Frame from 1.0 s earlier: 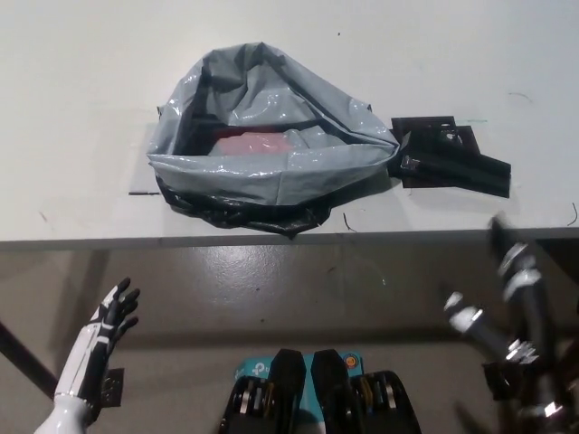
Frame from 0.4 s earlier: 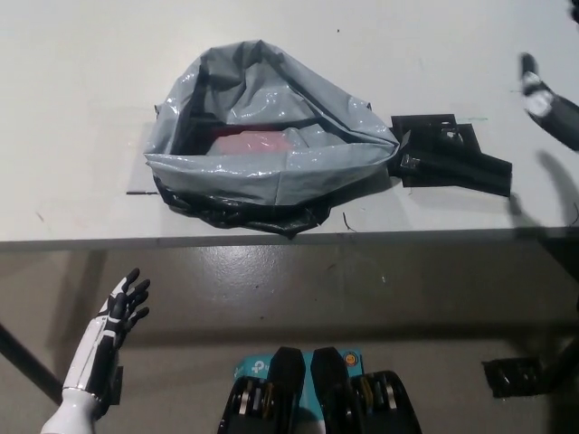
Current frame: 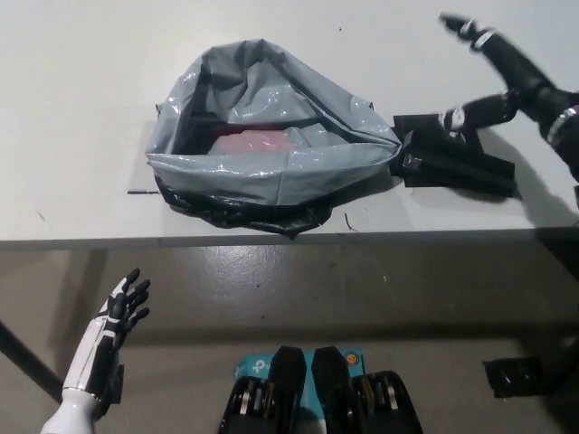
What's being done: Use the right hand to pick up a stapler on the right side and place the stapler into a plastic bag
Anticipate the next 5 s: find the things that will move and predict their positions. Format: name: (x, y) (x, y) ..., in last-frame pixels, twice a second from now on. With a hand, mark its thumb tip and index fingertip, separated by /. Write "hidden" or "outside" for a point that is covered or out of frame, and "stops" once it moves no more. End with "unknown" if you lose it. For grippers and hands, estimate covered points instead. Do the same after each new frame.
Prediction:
black stapler: (455, 165) (455, 165) (455, 165) (454, 169) (457, 175) (483, 167) (472, 168) (439, 143) (410, 76) (359, 35) (254, 82)
left hand: (122, 295)/(138, 270) (121, 293)/(137, 267) (121, 293)/(137, 267) (140, 285)/(138, 260) (154, 294)/(141, 259) (156, 314)/(143, 280) (155, 316)/(145, 283) (148, 315)/(145, 283) (146, 312)/(145, 281) (147, 314)/(147, 284) (148, 322)/(148, 295)
right hand: (427, 122)/(441, 16) (434, 200)/(412, 135) (433, 202)/(410, 138) (410, 176)/(417, 137) (410, 179)/(417, 141) (454, 144)/(457, 111) (461, 133)/(467, 116) (433, 98)/(444, 88) (401, 36)/(410, 28) (340, 4)/(352, 2) (200, 28)/(215, 14)

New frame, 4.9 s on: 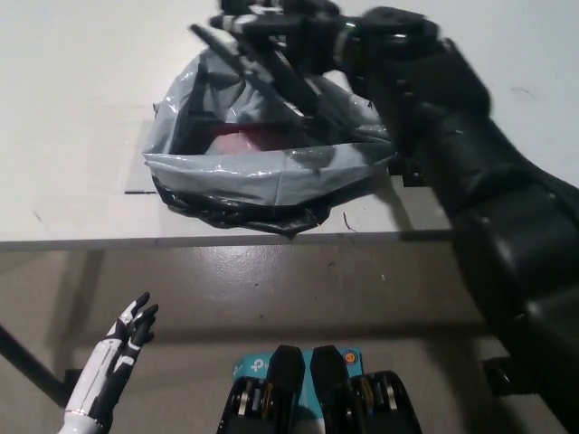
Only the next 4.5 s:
black stapler: (262, 75) (219, 108) (285, 110) (305, 150) (308, 149) (309, 148) (309, 148) (305, 149) (308, 149) (309, 149)
gray and black plastic bag: (267, 142) (267, 142) (267, 142) (273, 142) (278, 140) (281, 138) (281, 139) (277, 140) (280, 139) (281, 139)
left hand: (148, 321)/(147, 294) (147, 324)/(148, 297) (147, 321)/(150, 295) (152, 322)/(156, 292) (156, 317)/(158, 285) (155, 309)/(161, 277) (153, 296)/(161, 266) (147, 243)/(157, 215) (149, 253)/(155, 225) (151, 271)/(158, 244)
right hand: (212, 22)/(223, 8) (155, 53)/(183, 38) (204, 90)/(222, 75) (214, 67)/(199, 7) (229, 38)/(221, 3) (295, 13)/(317, 0) (331, 91)/(387, 21) (387, 223)/(449, 126) (407, 285)/(466, 201) (403, 329)/(442, 253)

